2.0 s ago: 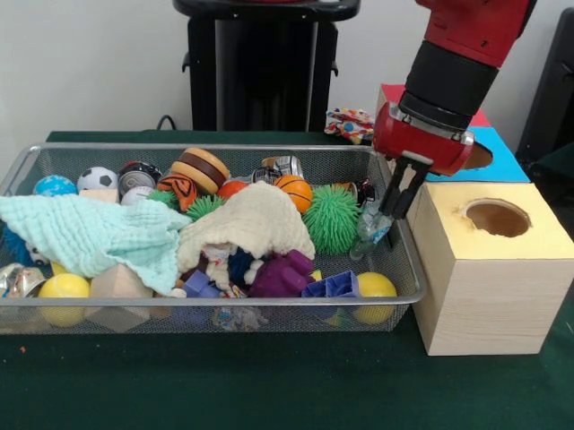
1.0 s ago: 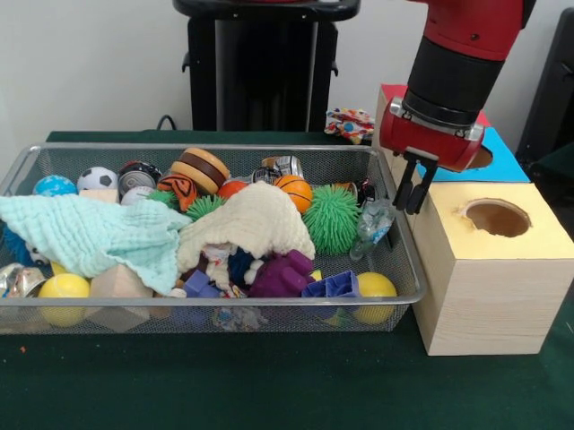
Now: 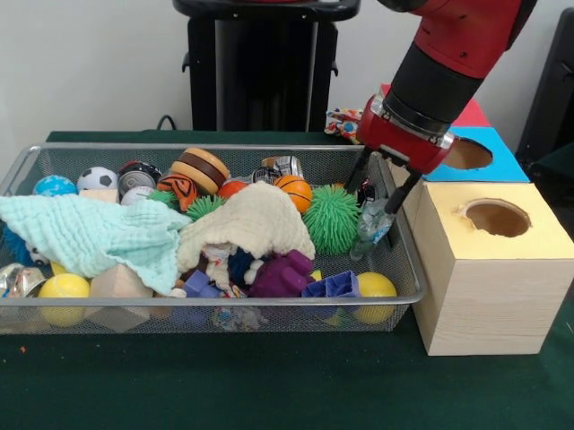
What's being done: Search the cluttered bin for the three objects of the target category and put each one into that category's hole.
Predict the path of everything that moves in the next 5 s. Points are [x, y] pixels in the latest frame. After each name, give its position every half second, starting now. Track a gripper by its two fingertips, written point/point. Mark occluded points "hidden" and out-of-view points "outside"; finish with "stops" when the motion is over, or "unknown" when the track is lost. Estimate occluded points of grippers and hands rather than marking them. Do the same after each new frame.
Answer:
gripper: [382, 207]/[352, 193] [368, 212]/[338, 197] [360, 227]/[332, 213] [371, 223]/[343, 209] [375, 216]/[347, 202] [372, 213]/[345, 198] [375, 212]/[347, 197] [380, 218]/[352, 203] [391, 223]/[362, 209] [393, 226]/[365, 212] [397, 230]/[368, 217]

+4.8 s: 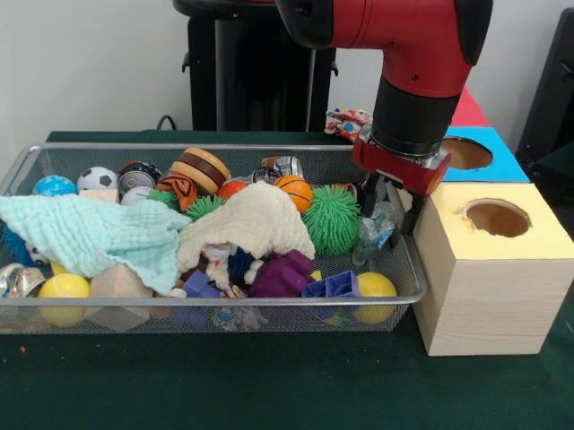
gripper: [398, 230]/[368, 216] [397, 230]/[368, 217] [396, 230]/[367, 217] [391, 234]/[362, 220] [388, 235]/[358, 220] [390, 239]/[360, 223] [389, 242]/[360, 226] [390, 248]/[360, 230] stops

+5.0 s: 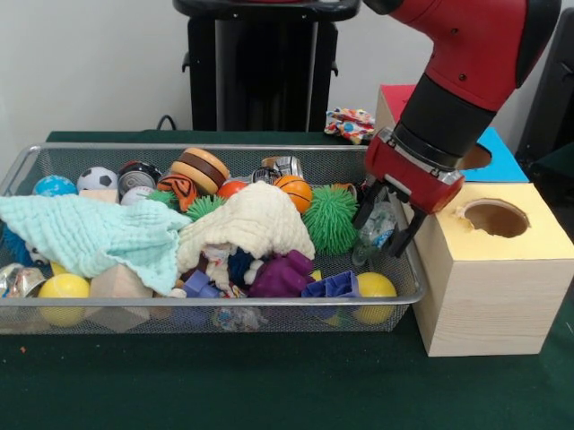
green spiky ball: [332, 219] [330, 220] [325, 228] [317, 225] [321, 225] [325, 224] [326, 221] [328, 217] [330, 213] [334, 213] [335, 214]
yellow ball: [372, 297] [372, 297] [350, 294] [365, 282] [366, 278] stops
blue toy brick: [332, 294] [332, 294] [327, 293] [350, 301] [369, 305] stops
gripper: [386, 248]/[358, 228] [382, 255]/[355, 235] [320, 276]/[298, 254] [309, 271]/[288, 249] [317, 270]/[295, 250] [326, 265]/[305, 245] [324, 255]/[303, 236] [327, 247]/[307, 228] [335, 234]/[314, 215] [347, 229]/[326, 211] [354, 232]/[333, 214]

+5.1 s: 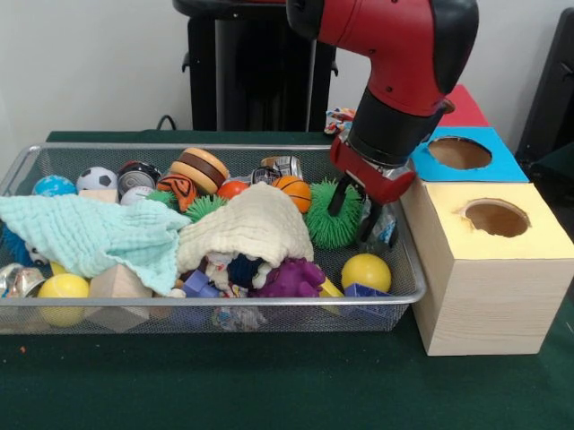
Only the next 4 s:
gripper: [354, 232]/[333, 214] [357, 230]/[336, 212] [365, 221]/[344, 204] [370, 221]/[349, 203] [368, 224]/[347, 207] [368, 236]/[347, 221] [369, 236]/[348, 221] [366, 233]/[348, 218] [370, 219]/[356, 204]

